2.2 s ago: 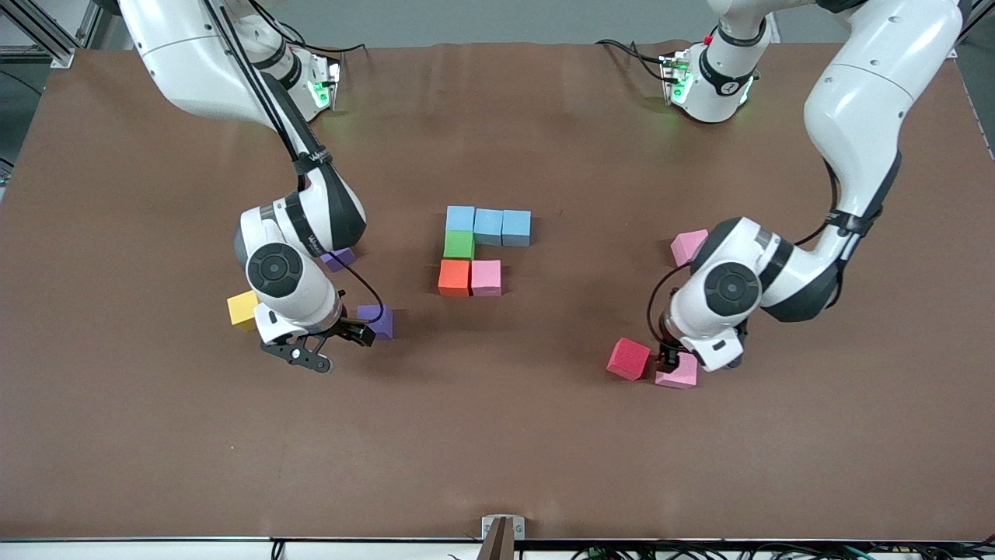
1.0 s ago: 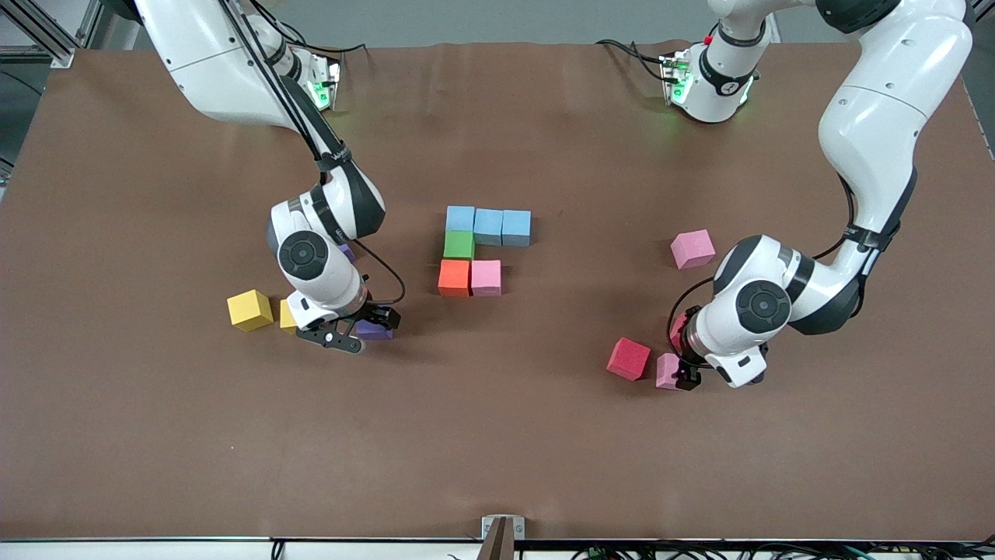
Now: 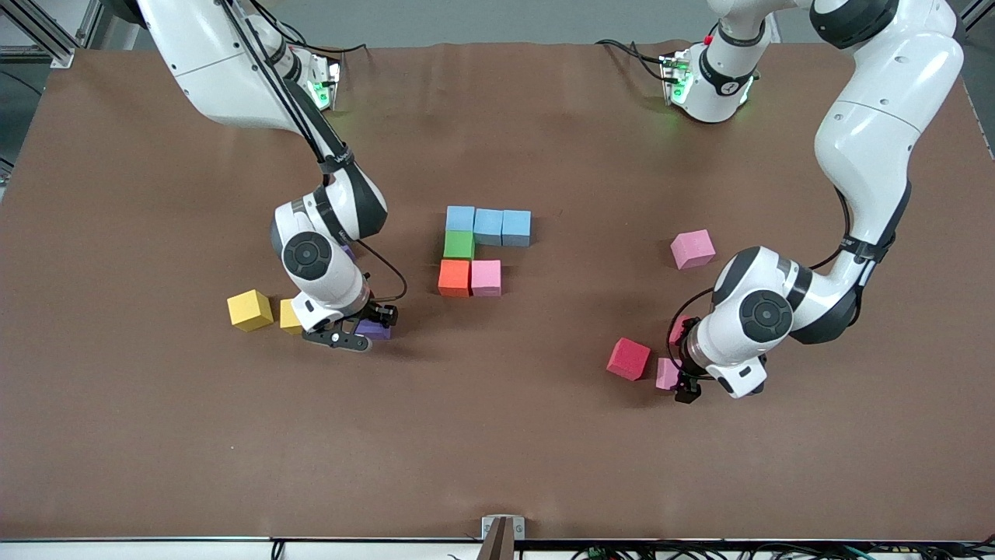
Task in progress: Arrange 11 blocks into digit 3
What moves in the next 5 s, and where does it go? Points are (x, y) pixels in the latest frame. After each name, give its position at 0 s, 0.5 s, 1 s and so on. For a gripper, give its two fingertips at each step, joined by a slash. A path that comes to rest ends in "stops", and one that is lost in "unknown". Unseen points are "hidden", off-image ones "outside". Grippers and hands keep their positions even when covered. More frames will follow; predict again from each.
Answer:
purple block: (375, 322) (379, 322) (412, 315) (436, 312) (451, 311) stops
pink block: (676, 373) (676, 373) (676, 371) (675, 374) (670, 368) (642, 324) (574, 288) (540, 289) (524, 289) (519, 288) (516, 285)
robot's left gripper: (677, 390)/(680, 348) (681, 395)/(683, 353) (684, 398)/(686, 356) (678, 394)/(680, 362) (672, 382)/(673, 358) (645, 339)/(646, 314) (569, 298)/(570, 273) (538, 302)/(538, 279) (523, 299)/(523, 277) stops
robot's right gripper: (358, 319)/(387, 324) (366, 319)/(389, 322) (403, 306)/(427, 308) (424, 311)/(448, 312) (441, 306)/(465, 308) stops

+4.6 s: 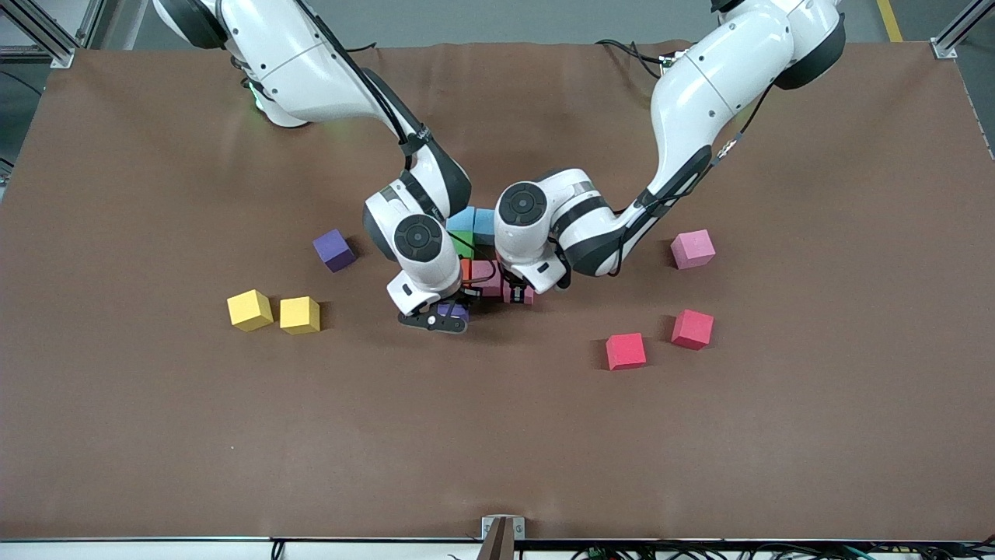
robot's left gripper: (517, 297)/(519, 275) (515, 294)/(517, 273) (514, 291)/(516, 270) (514, 291)/(516, 270) (513, 290)/(515, 269) (513, 291)/(515, 266) (514, 297)/(517, 259) (517, 287)/(520, 248) (579, 326)/(581, 283) (627, 351)/(628, 307) (634, 361)/(634, 319)
robot's right gripper: (442, 302)/(466, 305) (442, 302)/(466, 305) (442, 302)/(466, 305) (434, 299)/(473, 306) (432, 302)/(473, 309) (361, 307)/(404, 320) (296, 297)/(338, 317) (292, 258)/(328, 282) (313, 228)/(341, 256) stops

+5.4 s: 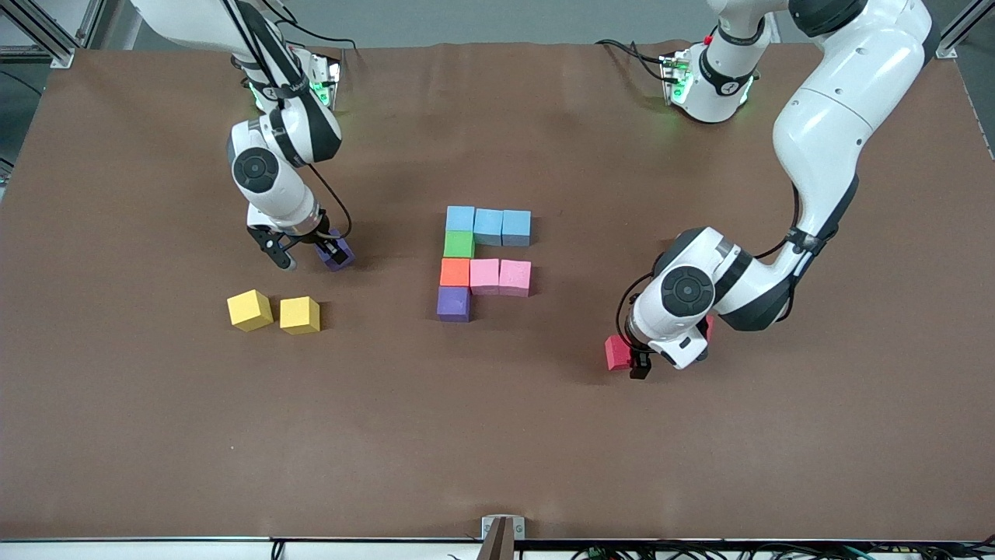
purple block: (333, 250) (333, 258) (340, 270) (359, 296) (383, 319) (415, 334) (437, 341) (442, 345) (448, 342) stops
robot's left gripper: (632, 363)/(632, 321) (632, 366)/(631, 324) (634, 372)/(632, 329) (632, 371)/(630, 329) (630, 373)/(628, 331) (632, 374)/(630, 334) (632, 370)/(631, 344) (638, 379)/(636, 352) stops
robot's right gripper: (319, 236)/(341, 259) (322, 246)/(336, 261) (329, 260)/(347, 275) (344, 291)/(367, 300) (369, 314)/(395, 315) (400, 333)/(426, 331) (421, 341)/(447, 339) (426, 344)/(451, 342) (432, 341)/(456, 339) stops

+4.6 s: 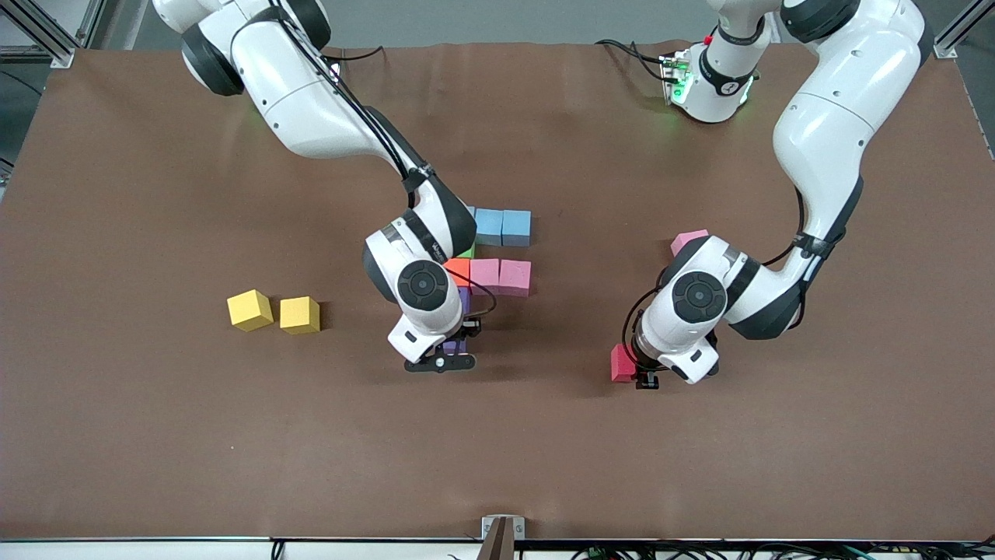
robot's right gripper: (436, 338)/(461, 336) (437, 336)/(462, 334) (438, 335)/(462, 334) (439, 334)/(463, 333) (440, 333)/(464, 332) (440, 333)/(464, 331) (440, 333)/(464, 331) (440, 333)/(464, 332) (430, 333)/(469, 331) (427, 333)/(469, 331) (410, 338)/(454, 339)

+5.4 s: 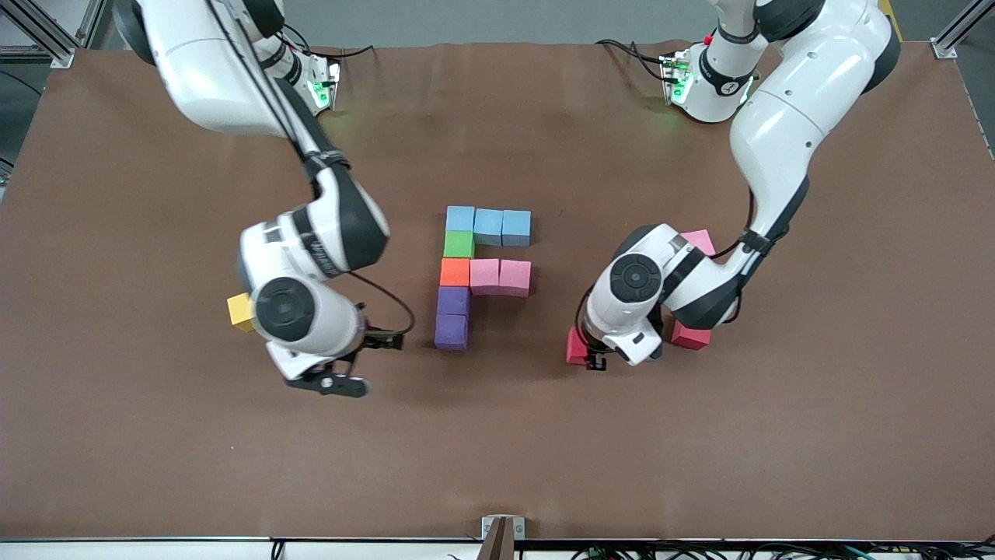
red block: (585, 347) (536, 344) (505, 341) (494, 334) stops
robot's left gripper: (591, 361)/(591, 336) (541, 357)/(541, 332) (510, 355)/(509, 330) (499, 347)/(499, 324) (494, 348)/(494, 325) (493, 349)/(493, 323) (493, 360)/(492, 321) (510, 362)/(509, 321) (579, 363)/(577, 320) (661, 349)/(662, 306) (688, 342)/(695, 301)
robot's right gripper: (345, 336)/(393, 342) (228, 316)/(280, 323) (166, 288)/(221, 298) (156, 289)/(211, 298) (128, 278)/(184, 290) (125, 274)/(182, 285) (98, 271)/(156, 278) (46, 261)/(110, 269) (61, 256)/(124, 262) (70, 256)/(131, 261) (80, 243)/(140, 247)

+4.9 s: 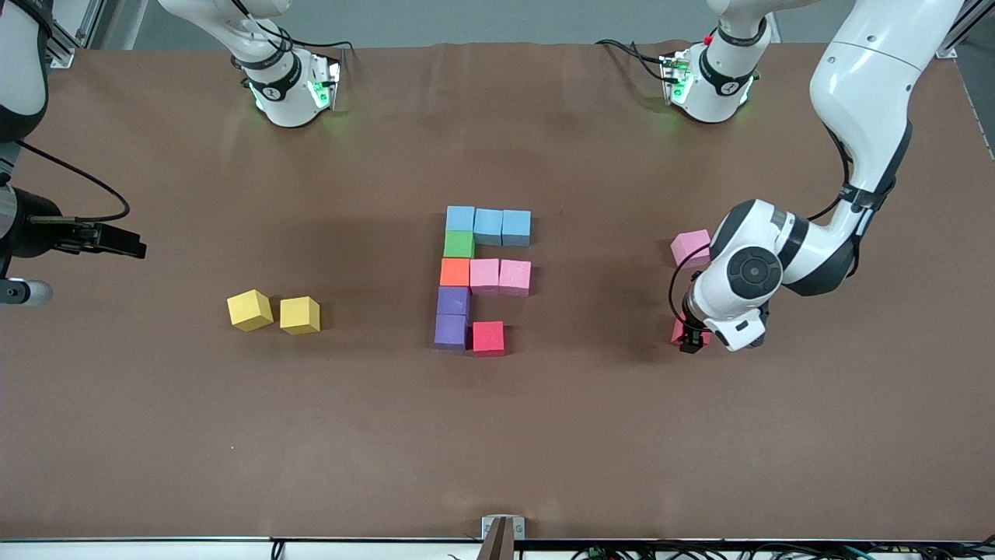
red block: (692, 328) (692, 328) (692, 328) (692, 328) (656, 347) (595, 354) (550, 356) (529, 351) (521, 346) (516, 343) (513, 341)
robot's left gripper: (684, 340)/(690, 299) (693, 342)/(702, 302) (692, 343)/(703, 304) (688, 342)/(696, 313) (662, 363)/(665, 336) (589, 371)/(588, 344) (546, 368)/(544, 342) (525, 365)/(524, 339) (517, 360)/(516, 334) (512, 357)/(512, 332) (509, 355)/(509, 330)
robot's right gripper: (82, 247)/(142, 251) (48, 215)/(112, 218) (18, 182)/(85, 184) (19, 171)/(86, 173) (7, 153)/(77, 155) (8, 147)/(77, 148) (15, 149)/(83, 150) (10, 147)/(79, 148) stops

